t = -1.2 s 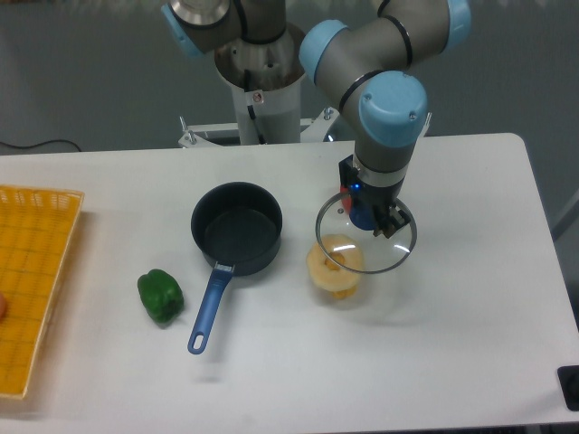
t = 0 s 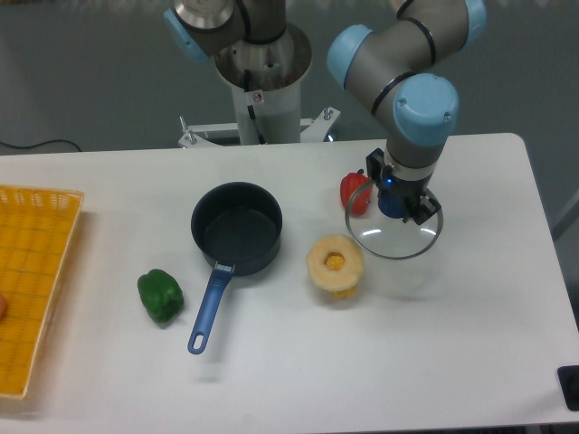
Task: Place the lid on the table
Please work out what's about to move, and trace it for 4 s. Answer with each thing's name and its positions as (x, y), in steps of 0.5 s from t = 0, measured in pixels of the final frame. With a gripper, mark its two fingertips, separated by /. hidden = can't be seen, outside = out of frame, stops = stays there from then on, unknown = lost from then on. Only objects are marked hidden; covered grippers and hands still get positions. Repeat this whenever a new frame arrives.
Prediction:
glass lid with blue knob: (394, 219) (409, 226) (412, 237) (407, 242) (404, 245) (401, 247) (400, 248) stops
gripper: (404, 216)/(383, 196) (424, 224)/(403, 205) (425, 236)/(405, 217) (421, 243)/(401, 223) (417, 245)/(398, 226) (414, 248)/(396, 228) (413, 249)/(395, 229) (410, 253)/(392, 233) (414, 257)/(389, 228)

